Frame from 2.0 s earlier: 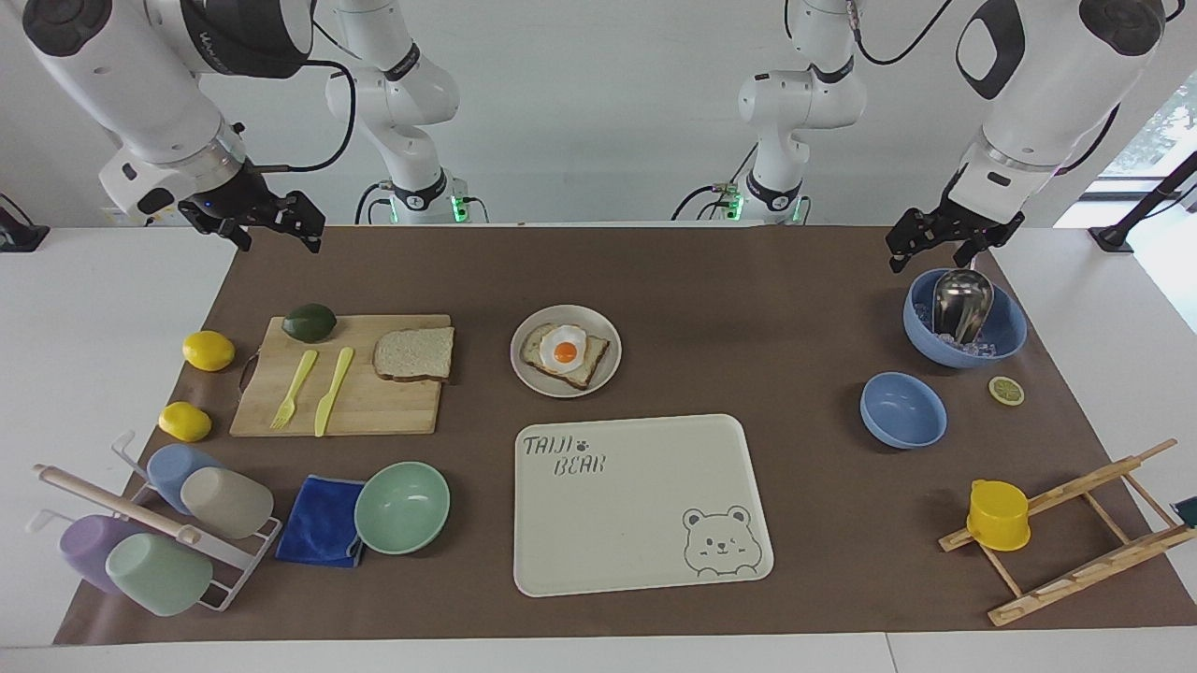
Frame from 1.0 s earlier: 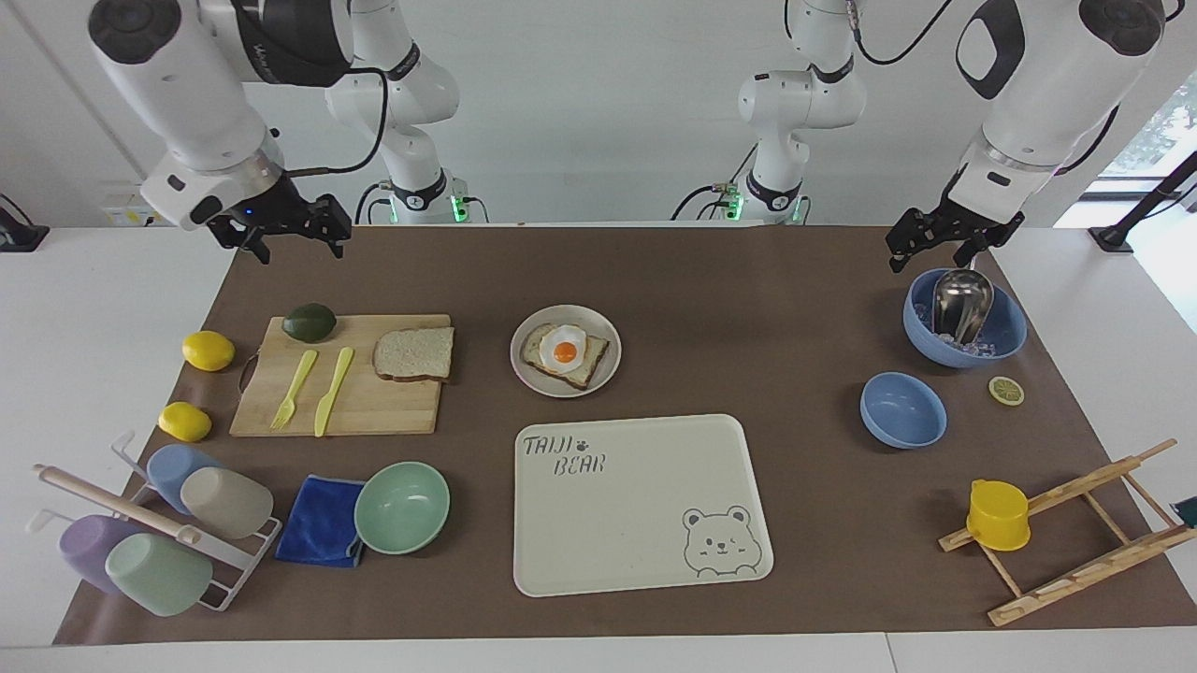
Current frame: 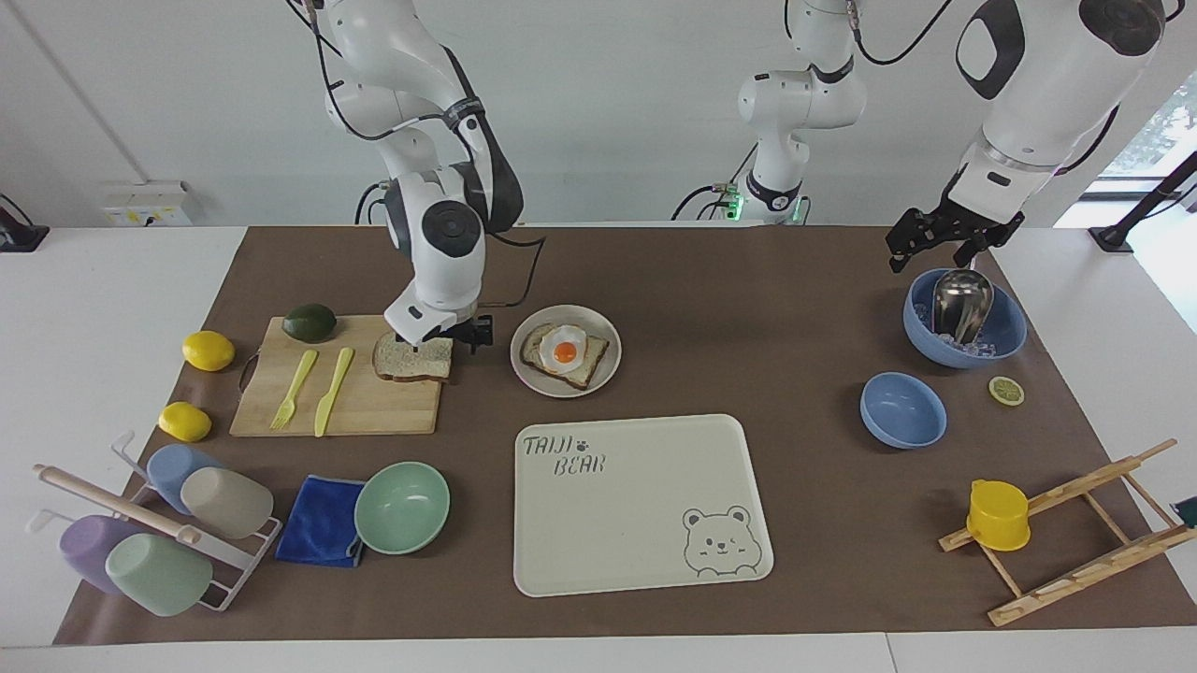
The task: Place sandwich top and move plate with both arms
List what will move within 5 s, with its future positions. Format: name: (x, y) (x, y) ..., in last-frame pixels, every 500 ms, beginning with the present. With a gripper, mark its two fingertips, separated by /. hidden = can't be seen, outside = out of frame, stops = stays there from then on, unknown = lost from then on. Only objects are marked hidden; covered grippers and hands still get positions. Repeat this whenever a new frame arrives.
plain bread slice: (413, 353) (413, 353) (413, 353) (412, 354) (420, 352) (484, 337) (544, 333) (553, 341) stops
robot's left gripper: (899, 268)/(958, 262) (899, 268)/(958, 262) (899, 268)/(958, 262) (899, 268)/(958, 262) (899, 268)/(958, 262) (899, 268)/(958, 262) (899, 268)/(958, 262) (900, 267)/(959, 262) (900, 266)/(959, 261) (883, 266)/(939, 262) (813, 293)/(862, 296)
robot's right gripper: (417, 348)/(469, 351) (425, 348)/(473, 354) (420, 348)/(466, 353) (426, 350)/(451, 353) (435, 342)/(442, 342) (522, 311)/(528, 311) (554, 316)/(559, 316) (565, 325)/(571, 325) (576, 332)/(592, 331) (580, 330)/(624, 328) (466, 317)/(524, 321)

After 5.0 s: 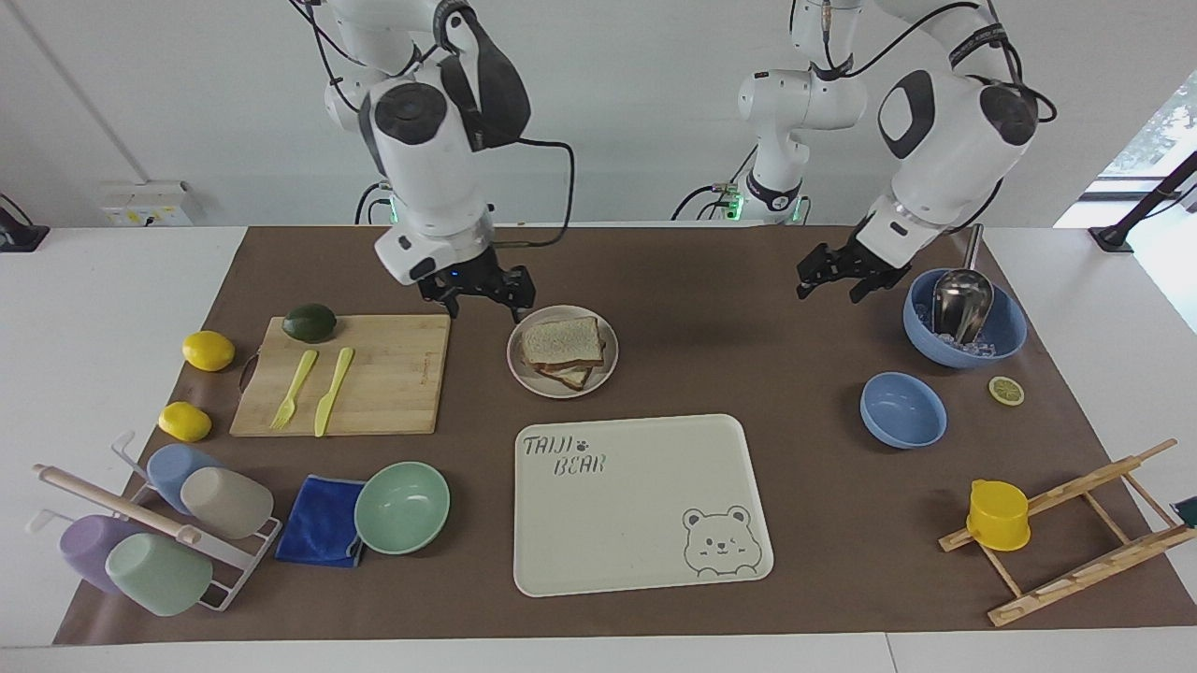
plain bread slice: (561, 344) (561, 344) (561, 344) (561, 344) (561, 344) (561, 344) (563, 344) (570, 345) (592, 353) (614, 398) (617, 450)
round white plate: (563, 351) (563, 351) (563, 351) (563, 351) (563, 351) (563, 351) (565, 352) (570, 354) (592, 361) (612, 406) (615, 455)
sandwich base bread slice: (563, 357) (563, 357) (563, 357) (563, 357) (563, 357) (563, 357) (565, 357) (570, 360) (592, 366) (614, 413) (617, 464)
robot's left gripper: (807, 294)/(856, 297) (693, 323)/(738, 325) (653, 334)/(698, 335) (630, 338)/(675, 340) (609, 342)/(649, 345) (607, 352)/(633, 354) (613, 353)/(622, 353) (616, 353)/(617, 353) (640, 351)/(642, 351) (681, 388)/(683, 388) (673, 450)/(675, 450)
robot's right gripper: (459, 314)/(518, 319) (347, 267)/(410, 269) (308, 258)/(372, 259) (262, 253)/(327, 253) (263, 248)/(328, 248) (254, 251)/(321, 251) (256, 252)/(323, 252) (259, 253)/(325, 253) (261, 251)/(328, 251) (266, 251)/(333, 251) (283, 251)/(349, 248)

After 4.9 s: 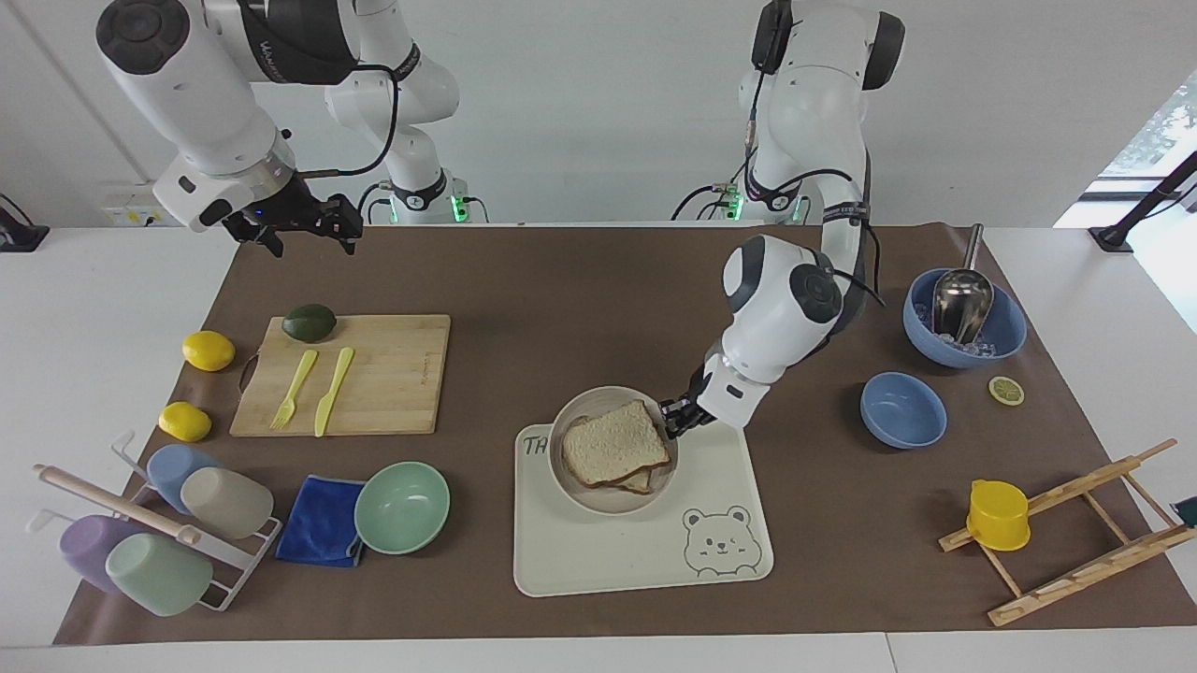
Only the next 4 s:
plain bread slice: (615, 445) (622, 469) stops
round white plate: (613, 449) (621, 477) stops
sandwich base bread slice: (615, 458) (622, 484) stops
robot's left gripper: (672, 441)/(674, 441) (677, 459)/(678, 459) (683, 464)/(684, 464) (690, 465)/(711, 460) (779, 428)/(822, 413) (844, 348)/(897, 336) (903, 249)/(962, 243) (886, 230)/(946, 229) (902, 245)/(964, 244)

